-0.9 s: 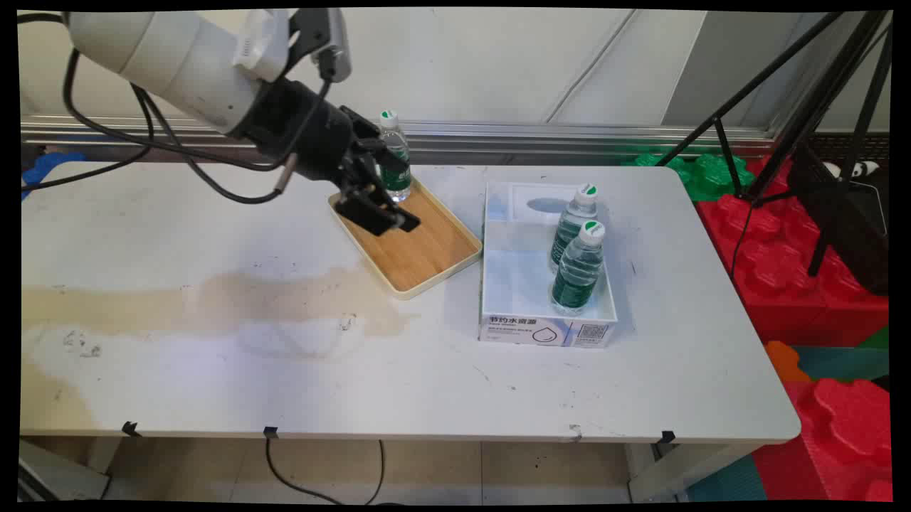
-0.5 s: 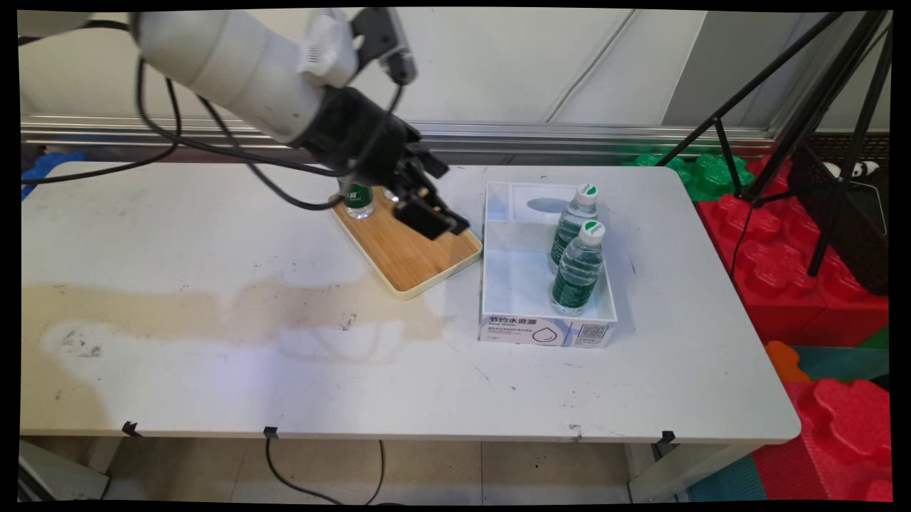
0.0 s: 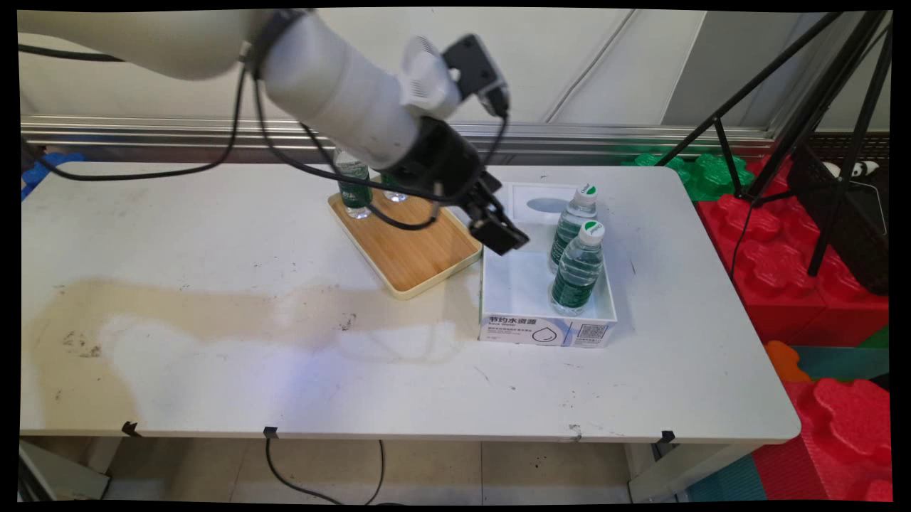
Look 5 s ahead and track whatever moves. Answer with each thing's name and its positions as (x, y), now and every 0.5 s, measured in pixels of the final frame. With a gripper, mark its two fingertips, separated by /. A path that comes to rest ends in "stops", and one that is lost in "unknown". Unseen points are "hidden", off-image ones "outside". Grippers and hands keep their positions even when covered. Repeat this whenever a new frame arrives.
water bottle with green label: (578, 270) (578, 270) (578, 270) (578, 270) (578, 269) (573, 267) (560, 244) (526, 216) (489, 188) (458, 167) (449, 176)
robot gripper: (522, 240)/(497, 185) (557, 261)/(535, 205) (585, 279)/(569, 225) (601, 288)/(588, 235) (602, 290)/(592, 248) (591, 286)/(586, 249) (578, 265)/(573, 228) (544, 234)/(538, 199) (506, 203)/(499, 169) (473, 179)/(467, 147) (463, 186)/(458, 155)

